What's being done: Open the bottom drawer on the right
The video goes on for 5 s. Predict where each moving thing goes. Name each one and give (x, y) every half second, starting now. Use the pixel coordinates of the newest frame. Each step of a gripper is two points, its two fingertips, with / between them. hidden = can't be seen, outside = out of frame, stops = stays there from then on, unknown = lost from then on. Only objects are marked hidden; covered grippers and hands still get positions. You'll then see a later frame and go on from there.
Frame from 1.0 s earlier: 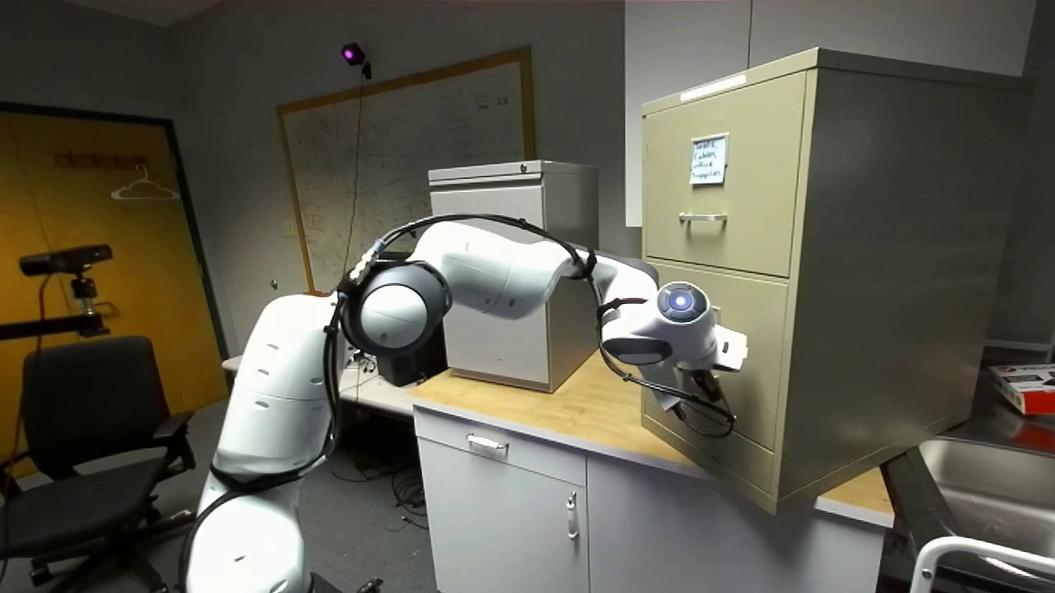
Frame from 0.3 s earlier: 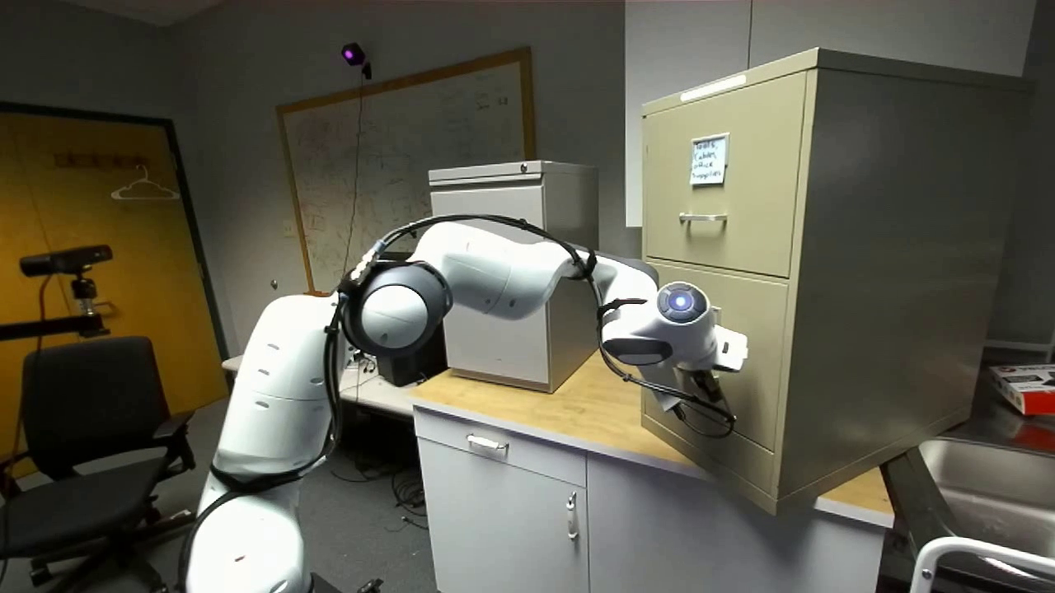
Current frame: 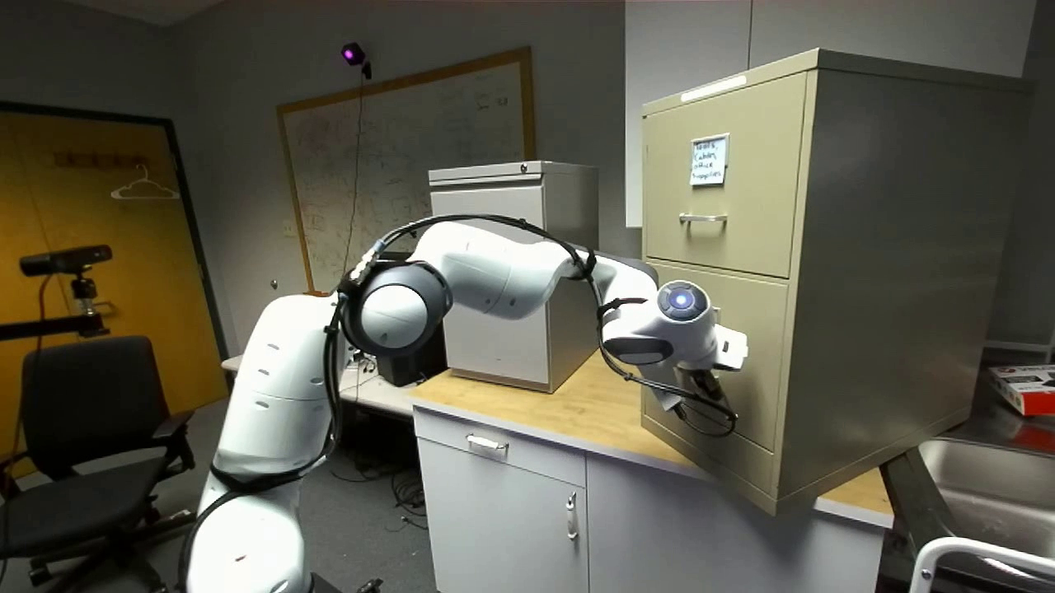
beige filing cabinet drawer: (714, 351) (712, 354) (708, 356) (703, 359) (692, 365) (680, 371) (668, 377) (657, 382) (648, 385) stops
gripper: (698, 382)/(698, 381) (687, 383)/(687, 382) (677, 383)/(677, 382) (663, 382)/(663, 381) (643, 391)/(643, 390) (623, 398)/(623, 397) (601, 403)/(600, 402) (579, 409)/(579, 407) (564, 413)/(564, 411) (557, 421)/(555, 412) (562, 438)/(556, 408)

